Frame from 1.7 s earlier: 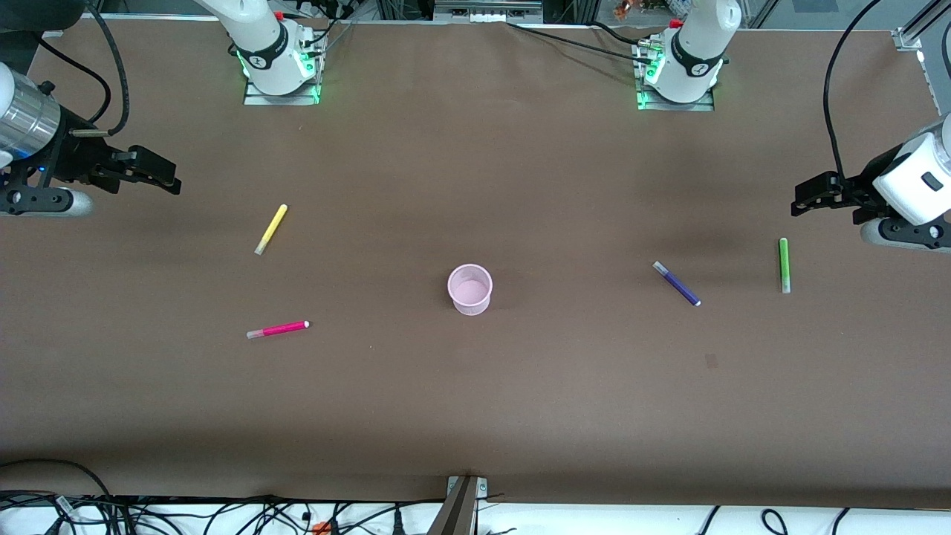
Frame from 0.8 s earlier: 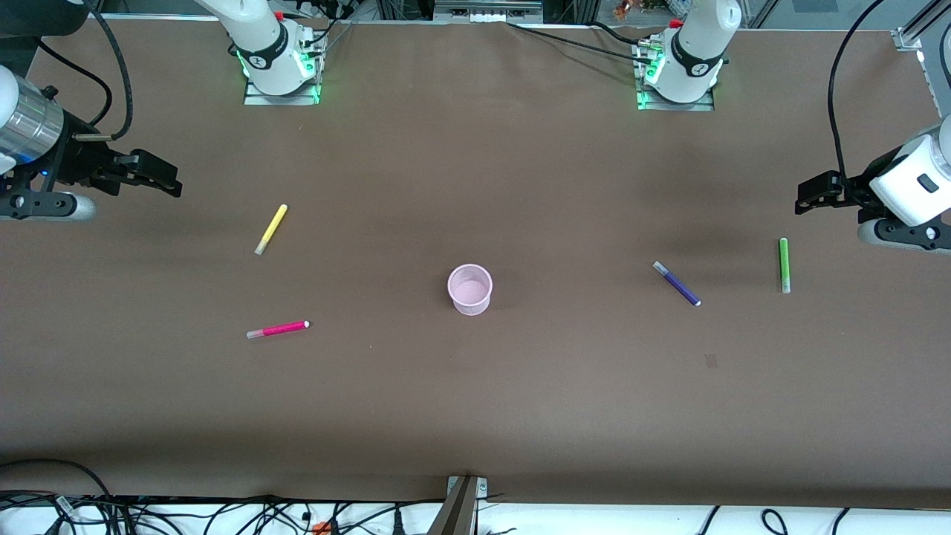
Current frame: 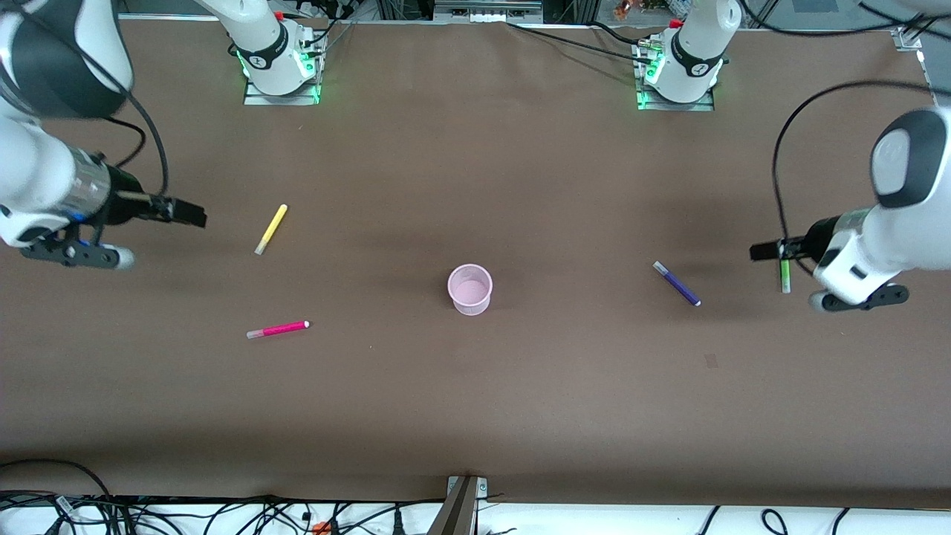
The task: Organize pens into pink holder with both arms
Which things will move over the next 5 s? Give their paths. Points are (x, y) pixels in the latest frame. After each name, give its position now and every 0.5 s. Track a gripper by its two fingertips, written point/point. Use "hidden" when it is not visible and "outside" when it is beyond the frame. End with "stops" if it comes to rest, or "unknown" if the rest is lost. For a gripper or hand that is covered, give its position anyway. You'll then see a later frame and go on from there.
pink pen: (278, 330) (278, 330) (278, 330) (278, 330) (278, 330) (277, 334) (276, 342) (285, 340) (309, 320) (342, 288) (365, 268)
purple pen: (678, 284) (678, 284) (678, 284) (678, 284) (678, 284) (682, 285) (668, 287) (590, 297) (523, 305) (501, 298) (492, 292)
robot's left gripper: (752, 255)/(799, 248) (723, 306)/(753, 277) (692, 303)/(714, 273) (680, 302)/(700, 275) (682, 294)/(689, 285) (685, 294)/(690, 288) (688, 302)/(692, 295) (592, 311)/(595, 304) (526, 316)/(530, 310) (504, 312)/(509, 307) (493, 297)/(499, 292)
robot's right gripper: (151, 216)/(202, 223) (217, 272)/(254, 294) (265, 309)/(292, 336) (281, 317)/(304, 344) (288, 314)/(308, 337) (294, 320)/(303, 331) (295, 321)/(302, 329) (297, 321)/(302, 326) (324, 300)/(329, 306) (357, 259)/(362, 265) (379, 241)/(382, 248)

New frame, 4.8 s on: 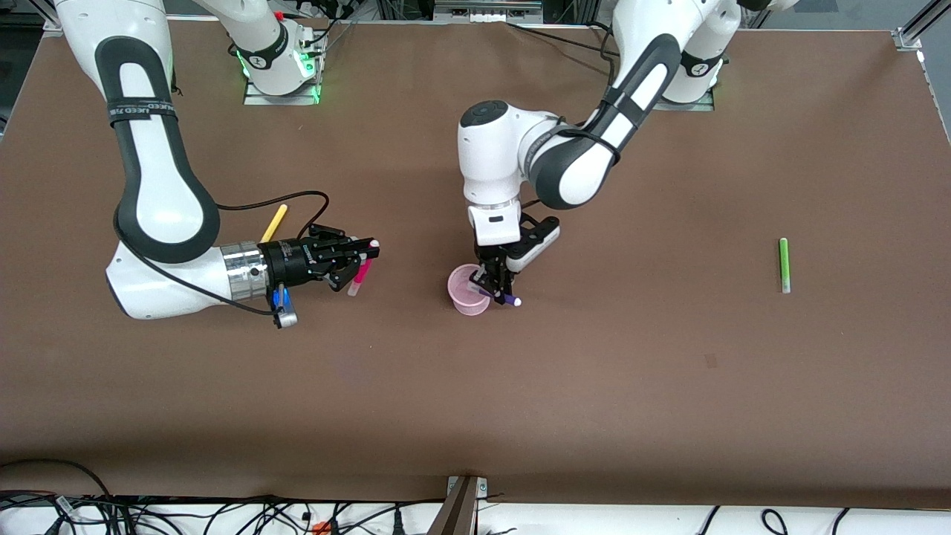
pink pen: (363, 269) (371, 266) (380, 262) (382, 262) (378, 264) (385, 265) (437, 277) (462, 284) (459, 279) (467, 281) (468, 281)
purple pen: (493, 293) (489, 291) (485, 290) (480, 290) stops
robot's left gripper: (498, 302)/(503, 297) (489, 293)/(495, 289) (490, 299)/(495, 294) (485, 299)/(490, 295) (479, 304)/(495, 290) (505, 334)/(532, 302) (604, 315)/(642, 282) (743, 279)/(796, 263) (775, 258)/(829, 261) stops
robot's right gripper: (373, 243)/(377, 250) (384, 235)/(388, 242) (387, 236)/(390, 243) (389, 237)/(392, 245) (384, 241)/(387, 248) (389, 241)/(392, 249) (440, 256)/(442, 264) (490, 260)/(492, 268) (478, 264)/(481, 288) (417, 283)/(431, 318) (332, 278)/(364, 294)

